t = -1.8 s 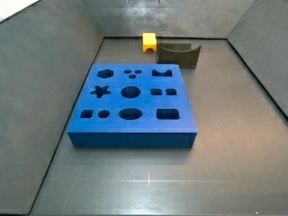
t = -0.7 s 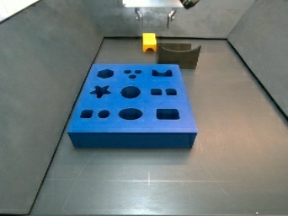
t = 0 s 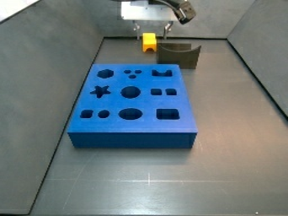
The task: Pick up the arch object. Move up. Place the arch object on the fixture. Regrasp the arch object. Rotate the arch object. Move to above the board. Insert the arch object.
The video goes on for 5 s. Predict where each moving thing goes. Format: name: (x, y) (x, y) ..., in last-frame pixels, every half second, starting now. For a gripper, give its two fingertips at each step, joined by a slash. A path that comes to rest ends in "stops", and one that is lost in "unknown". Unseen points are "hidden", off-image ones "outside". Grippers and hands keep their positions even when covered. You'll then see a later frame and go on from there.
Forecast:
yellow arch block: (149, 42) (149, 42) (146, 42) (146, 41) (144, 41) (143, 35) (144, 25) (145, 15) (149, 9) (154, 5) (159, 1)
gripper: (164, 40)/(141, 40) (159, 48)/(137, 47) (152, 50)/(142, 50) (151, 50)/(141, 49) (149, 50)/(140, 49) (149, 44)/(139, 43) (151, 34)/(140, 33) (151, 22)/(140, 21) (152, 8)/(140, 8) outside (167, 3)/(153, 3)

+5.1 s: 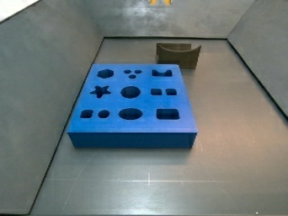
yellow arch block: (160, 0) (166, 1) (172, 2) (178, 3) (180, 7) (177, 19) (175, 36) (176, 45) (177, 50) stops
gripper: (169, 4)/(155, 3) (175, 5)/(161, 5) (182, 6)/(168, 6) (187, 6)/(173, 7) (191, 5)/(177, 6) (188, 16)/(174, 17) (185, 34)/(172, 34) (186, 42)/(174, 42) (196, 38)/(168, 37) (200, 20)/(170, 19) (205, 3)/(173, 0)

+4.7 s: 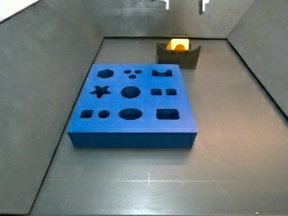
gripper: (202, 12)/(171, 11) (207, 0)/outside (207, 2)/outside (205, 2)/outside (203, 0)/outside outside outside (197, 5)/(167, 4) (193, 23)/(165, 23) (191, 36)/(164, 37) (190, 47)/(164, 47)

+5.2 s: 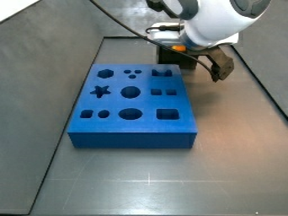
yellow arch block: (177, 49) (167, 33) (157, 15) hidden hidden hidden (125, 0) (122, 0) (118, 0) (115, 0) (115, 0)
gripper: (185, 48)/(170, 48) (176, 37)/(164, 37) (165, 18)/(152, 18) outside outside outside outside outside outside outside outside

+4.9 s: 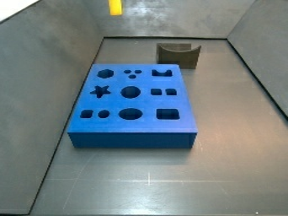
yellow arch block: (115, 0) (114, 0) (115, 0) (115, 0) (116, 0) (115, 0) (115, 0) (115, 15) (116, 27) (118, 39) (118, 48)
gripper: outside outside outside outside outside outside outside (109, 11)/(123, 10) (111, 25)/(124, 25) (112, 36)/(125, 35) (106, 37)/(134, 36)

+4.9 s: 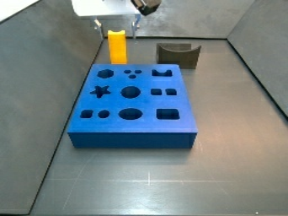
gripper: (106, 39)/(134, 38) (104, 25)/(133, 23) (103, 27)/(131, 22) (105, 29)/(129, 21) (109, 30)/(125, 20) (114, 31)/(121, 19) (119, 31)/(116, 20) (124, 30)/(112, 20) (128, 29)/(108, 22) (131, 27)/(104, 23) (132, 25)/(103, 25)

